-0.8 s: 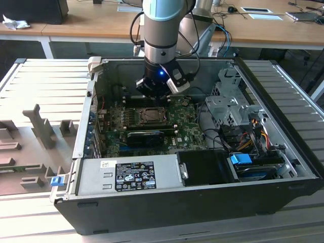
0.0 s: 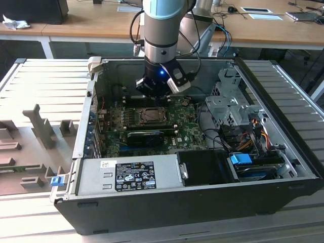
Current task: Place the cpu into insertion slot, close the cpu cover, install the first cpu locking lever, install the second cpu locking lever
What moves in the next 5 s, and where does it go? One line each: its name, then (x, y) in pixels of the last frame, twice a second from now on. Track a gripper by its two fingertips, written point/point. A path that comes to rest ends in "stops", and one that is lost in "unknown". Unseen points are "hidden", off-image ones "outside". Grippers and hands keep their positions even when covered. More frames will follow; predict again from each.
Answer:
gripper: (158, 107)/(158, 107) (158, 105)/(158, 105) (159, 112)/(159, 112) (159, 119)/(159, 119) (157, 122)/(157, 122) (151, 124)/(151, 124) (143, 128)/(143, 128) (142, 128)/(142, 128) stops

